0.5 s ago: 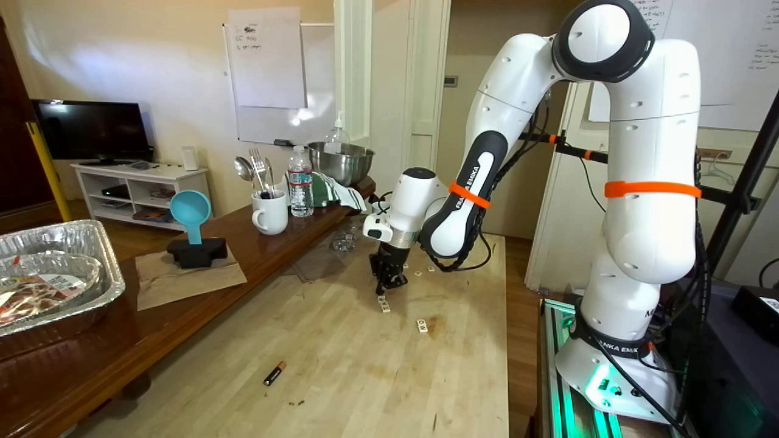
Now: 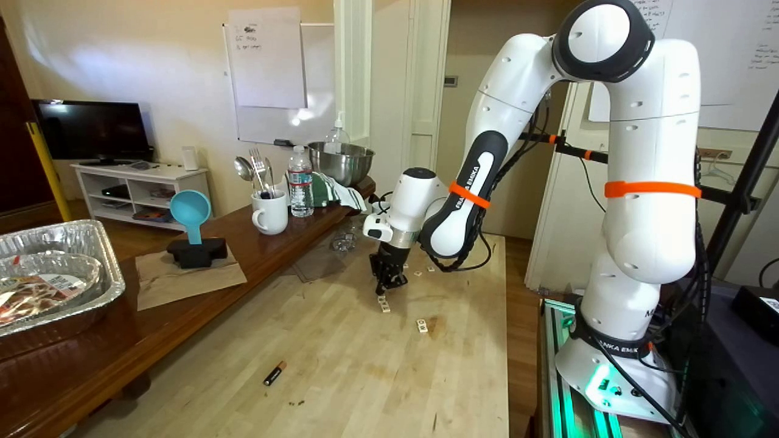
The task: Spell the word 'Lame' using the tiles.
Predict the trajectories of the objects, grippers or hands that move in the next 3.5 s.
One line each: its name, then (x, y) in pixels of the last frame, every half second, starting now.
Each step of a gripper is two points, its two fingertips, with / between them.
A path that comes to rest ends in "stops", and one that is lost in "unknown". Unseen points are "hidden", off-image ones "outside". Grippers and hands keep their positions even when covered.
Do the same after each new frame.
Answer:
gripper: (379, 293)/(379, 293) (378, 290)/(378, 291) (377, 289)/(377, 289) (380, 293)/(381, 295) (381, 283)/(388, 298) (381, 276)/(389, 298) stops

